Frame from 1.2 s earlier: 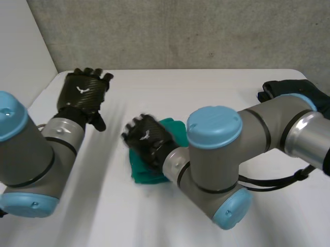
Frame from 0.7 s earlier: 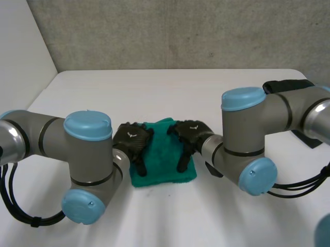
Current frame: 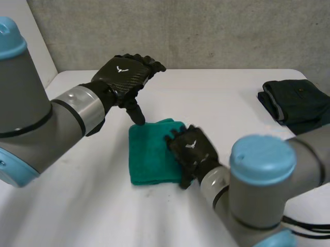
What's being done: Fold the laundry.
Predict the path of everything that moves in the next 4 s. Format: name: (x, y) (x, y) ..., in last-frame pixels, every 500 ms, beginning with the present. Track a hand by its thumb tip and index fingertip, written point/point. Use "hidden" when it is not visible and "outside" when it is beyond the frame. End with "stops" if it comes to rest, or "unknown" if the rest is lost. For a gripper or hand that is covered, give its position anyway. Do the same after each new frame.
folded green towel: (161, 152) (161, 151) (161, 151) (163, 149) (169, 145) (174, 141) (237, 103) (278, 70) (295, 93)
left black-gloved robot hand: (141, 122)/(164, 69) (141, 128)/(165, 76) (141, 130)/(165, 78) (141, 130)/(164, 78) (142, 130)/(164, 78) (142, 130)/(164, 77) (146, 129)/(170, 76) (152, 130)/(176, 75) (153, 133)/(176, 78)
right black-gloved robot hand: (183, 186)/(167, 138) (172, 183)/(156, 146) (173, 176)/(156, 143) (178, 174)/(161, 138) (181, 163)/(166, 131) (185, 152)/(171, 125) (251, 110)/(235, 84) (296, 77)/(282, 50) (316, 104)/(302, 78)

